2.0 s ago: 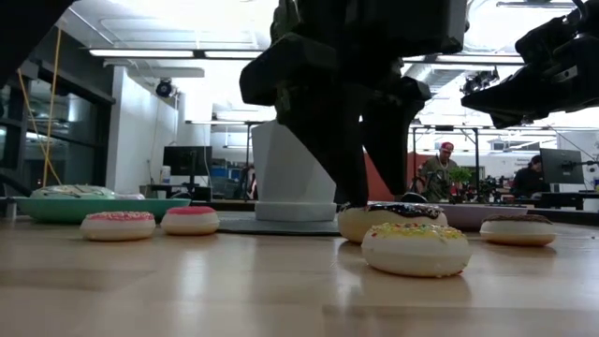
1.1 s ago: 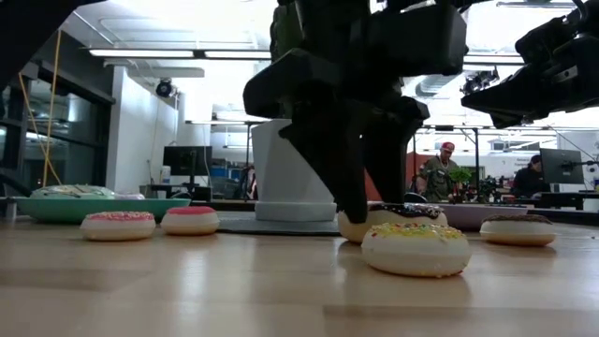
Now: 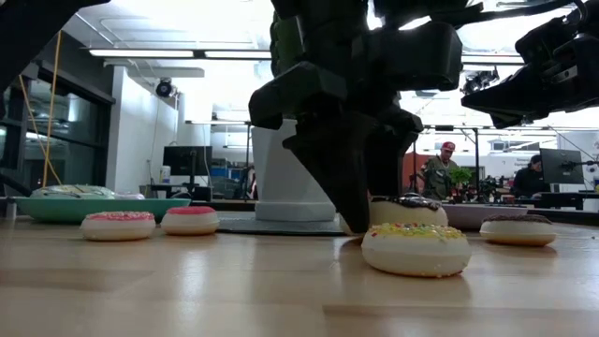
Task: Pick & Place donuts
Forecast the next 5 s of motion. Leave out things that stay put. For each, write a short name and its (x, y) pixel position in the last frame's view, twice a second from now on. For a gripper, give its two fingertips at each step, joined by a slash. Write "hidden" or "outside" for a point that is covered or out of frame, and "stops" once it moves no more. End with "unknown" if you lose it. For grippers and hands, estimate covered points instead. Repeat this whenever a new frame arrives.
large chocolate-glazed donut: (393, 219) (381, 186) (370, 153) (346, 116) (314, 77) (274, 64) (220, 93) (173, 128) (165, 144) (160, 169) (154, 193)
robot's left gripper: (392, 220)/(362, 230) (383, 238)/(368, 245) (387, 178)/(381, 178) (355, 115)/(362, 101) (311, 71)/(316, 55) (290, 75)/(294, 56) (225, 106)/(230, 92) (175, 144)/(180, 137) (168, 150)/(174, 144) (167, 167)/(173, 166) (159, 182)/(165, 185)
robot's right gripper: (464, 103)/(464, 103) (464, 103)/(464, 103) (464, 103)/(464, 103) (464, 103)/(464, 103) (464, 102)/(464, 102) (464, 103)/(464, 103) (463, 106)/(463, 106) (463, 112)/(463, 112) (462, 116)/(462, 116) (463, 121)/(463, 121) (463, 121)/(463, 121)

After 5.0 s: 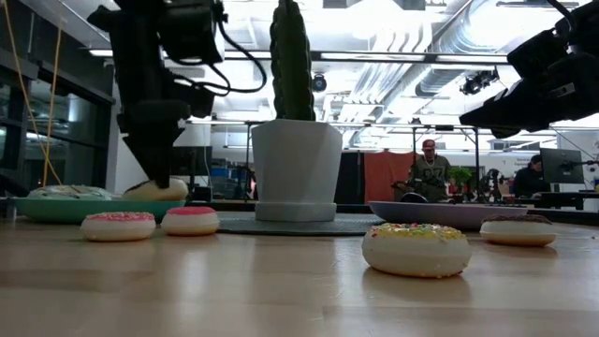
large chocolate-glazed donut: (154, 193) (153, 193) (150, 189) (146, 182) (136, 187) (133, 190) (132, 193) stops
green plate: (99, 210) (97, 210) (96, 210) (97, 210) (92, 210) (89, 210) stops
white drizzled donut: (70, 198) (67, 198) (66, 198) (68, 198) (62, 198) (57, 198) stops
robot's left gripper: (159, 182)/(165, 185) (157, 186)/(163, 189) (157, 188)/(161, 189) (156, 175)/(158, 175) (144, 177)/(145, 179) (138, 184)/(138, 186) (136, 183)/(137, 189) (152, 161)/(153, 165) (220, 49)/(220, 31) (284, 14)/outside (290, 55)/(296, 2)

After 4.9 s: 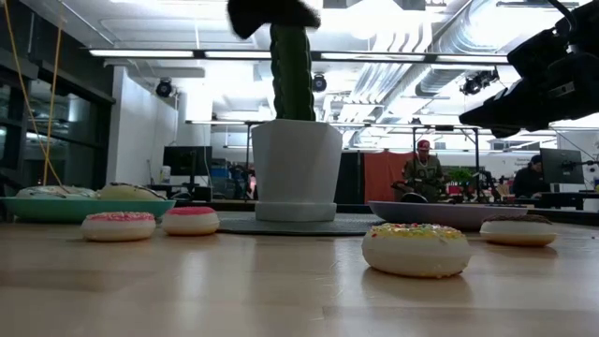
robot's left gripper: (322, 24)/outside (176, 117)/(182, 85) (122, 172)/(124, 171) (130, 188)/(122, 196) (124, 199)/(125, 204) (103, 227)/(96, 228) (105, 228)/(77, 238) (121, 232)/(101, 247) (121, 235)/(102, 248) (119, 237)/(104, 247) (122, 233)/(109, 241)

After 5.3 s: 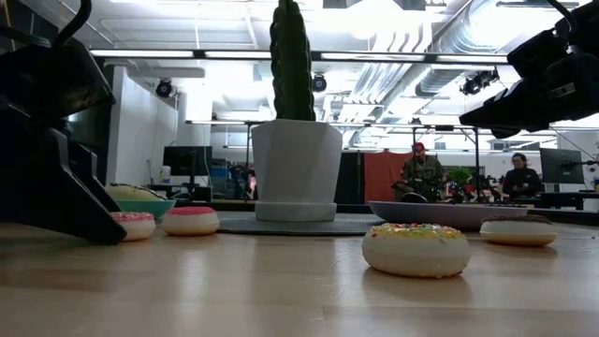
small pink sprinkled donut: (118, 227) (118, 227) (118, 225) (130, 195) (245, 140) (389, 120) (428, 136) (403, 171) (401, 179) (405, 181) (408, 186)
robot's left gripper: (123, 232)/(110, 239) (123, 231)/(111, 239) (122, 231)/(112, 238) (131, 208)/(114, 211) (268, 85)/(269, 68) (418, 93)/(445, 82) (423, 153)/(455, 146) (392, 165)/(419, 164) (390, 181)/(416, 182) (396, 184)/(422, 185) (397, 184)/(422, 186)

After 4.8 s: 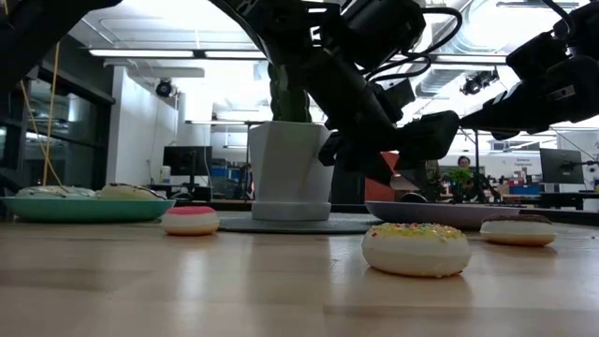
small pink sprinkled donut: (406, 182) (410, 193) (413, 205) hidden hidden hidden hidden hidden hidden hidden hidden
robot's left gripper: (397, 184)/(422, 186) (398, 185)/(424, 186) (394, 184)/(427, 184) (403, 176)/(436, 178) (424, 79)/(460, 69) (331, 54)/(336, 50) (235, 80)/(235, 80) (174, 87)/(174, 87) (186, 67)/(186, 67) (160, 24)/(160, 24) (132, 15)/(132, 15)

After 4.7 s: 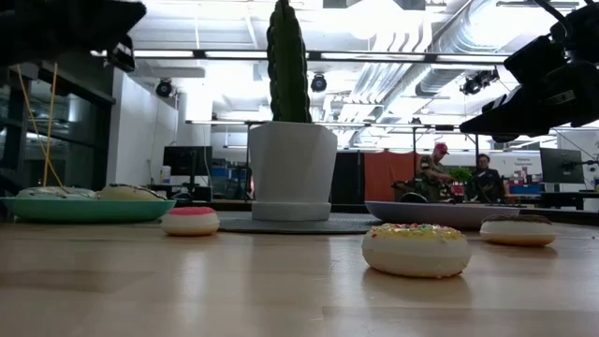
robot's left gripper: (146, 5)/(146, 5) (140, 35)/(140, 35) (147, 74)/(147, 74) stops
robot's right gripper: (463, 130)/(463, 130) (463, 130)/(463, 130) (463, 130)/(463, 130) (463, 130)/(463, 130) (463, 130)/(463, 130) (463, 130)/(463, 130) (463, 130)/(463, 130) (461, 125)/(461, 125) (457, 92)/(457, 92) (488, 59)/(488, 59) outside

